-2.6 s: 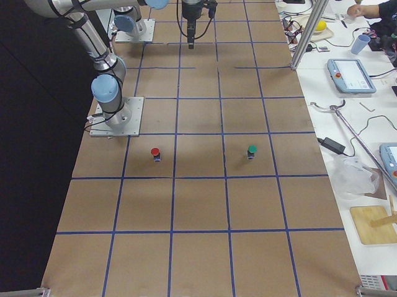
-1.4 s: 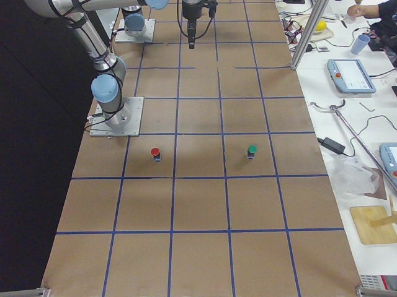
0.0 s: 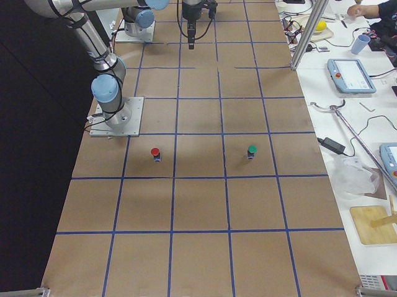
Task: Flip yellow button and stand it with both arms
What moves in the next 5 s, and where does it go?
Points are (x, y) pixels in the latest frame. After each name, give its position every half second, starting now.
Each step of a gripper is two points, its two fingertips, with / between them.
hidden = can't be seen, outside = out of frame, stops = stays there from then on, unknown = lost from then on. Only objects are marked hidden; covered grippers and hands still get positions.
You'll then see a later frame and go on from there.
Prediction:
yellow push button: hidden hidden hidden hidden hidden (215, 34) (214, 29) (213, 23) hidden hidden hidden
left gripper: (191, 50)/(191, 47) (191, 50)/(191, 47) (191, 50)/(191, 47) (191, 49)/(191, 46) (190, 42)/(192, 41) (188, 35)/(192, 36) (191, 32)/(196, 32) (195, 29)/(201, 27) (199, 27)/(205, 25) (202, 25)/(208, 24) (207, 25)/(213, 24)
right gripper: outside outside outside outside outside (212, 32)/(217, 32) (211, 27)/(216, 27) (210, 21)/(215, 21) stops

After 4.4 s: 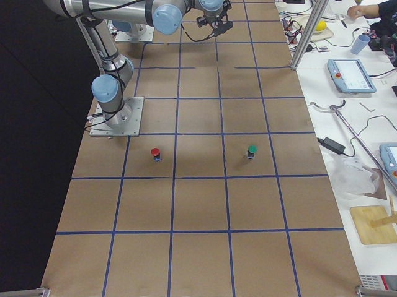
yellow push button: hidden hidden hidden hidden hidden hidden hidden hidden hidden (210, 87) (207, 114)
left gripper: (202, 25)/(208, 24) (206, 25)/(212, 24) (210, 25)/(216, 23) (210, 24)/(216, 23) (211, 24)/(216, 23) (212, 24)/(216, 23) (213, 24)/(216, 23) (213, 43)/(217, 42) (212, 62)/(217, 60) (210, 84)/(215, 83) (206, 112)/(211, 110)

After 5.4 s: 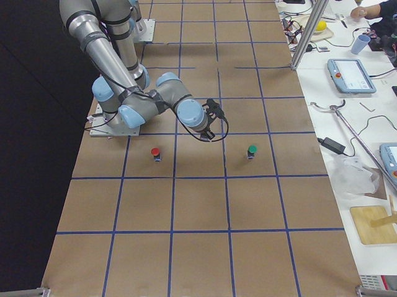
yellow push button: (204, 136) hidden hidden hidden hidden hidden hidden hidden (200, 153) stops
left gripper: (203, 135)/(207, 134) (200, 145)/(204, 143) (198, 152)/(202, 149) (198, 152)/(202, 150) (197, 153)/(202, 151) (197, 154)/(202, 151) (197, 154)/(203, 150) (198, 151)/(204, 147) (206, 131)/(211, 129) (202, 80)/(203, 78) (200, 67)/(201, 64)

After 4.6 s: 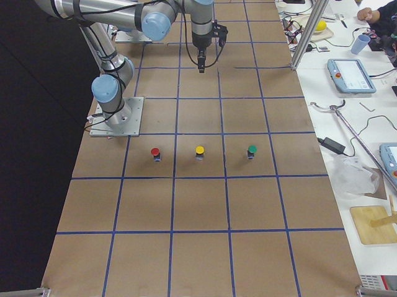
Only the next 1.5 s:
left gripper: (201, 73)/(202, 71) (199, 66)/(201, 63) (198, 58)/(199, 56) (197, 54)/(198, 51)

